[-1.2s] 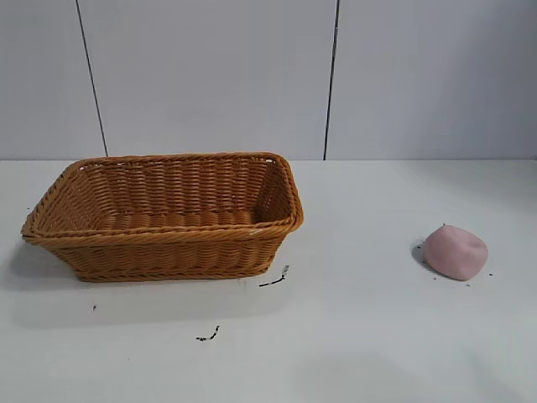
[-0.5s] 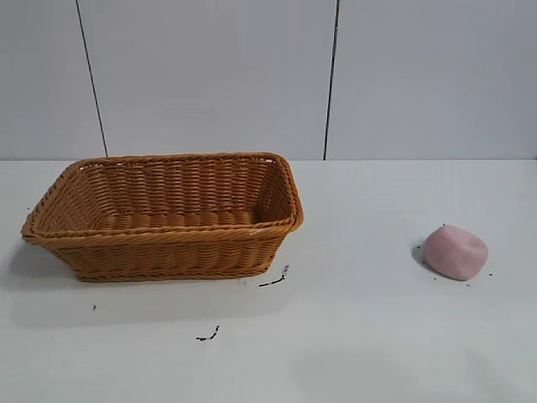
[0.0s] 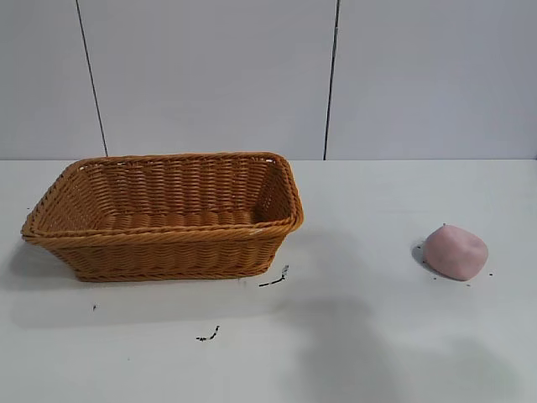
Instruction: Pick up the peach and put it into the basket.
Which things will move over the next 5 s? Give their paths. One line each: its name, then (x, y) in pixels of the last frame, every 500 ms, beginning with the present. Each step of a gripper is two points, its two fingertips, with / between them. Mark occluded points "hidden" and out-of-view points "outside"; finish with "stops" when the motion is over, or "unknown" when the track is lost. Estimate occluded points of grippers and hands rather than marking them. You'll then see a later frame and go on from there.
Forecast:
pink peach: (455, 253) (455, 253) (455, 253) (455, 253) (458, 232) (463, 142) (373, 79) (243, 119) (194, 186) (190, 216) (190, 218)
black gripper: outside outside outside (433, 237)/(504, 236) (439, 238)/(490, 235) (454, 150)/(481, 139) (368, 88)/(386, 74) (241, 128)/(254, 114) (180, 189)/(219, 171) (169, 169)/(236, 151) (251, 104)/(320, 97)

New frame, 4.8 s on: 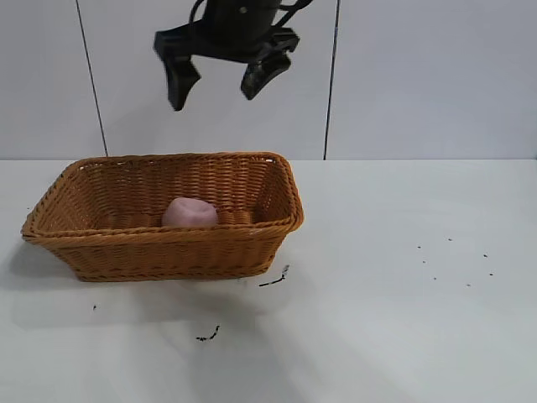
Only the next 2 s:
black gripper: (177, 110)/(248, 99) (362, 96)/(428, 93) (415, 86)/(486, 86) outside outside

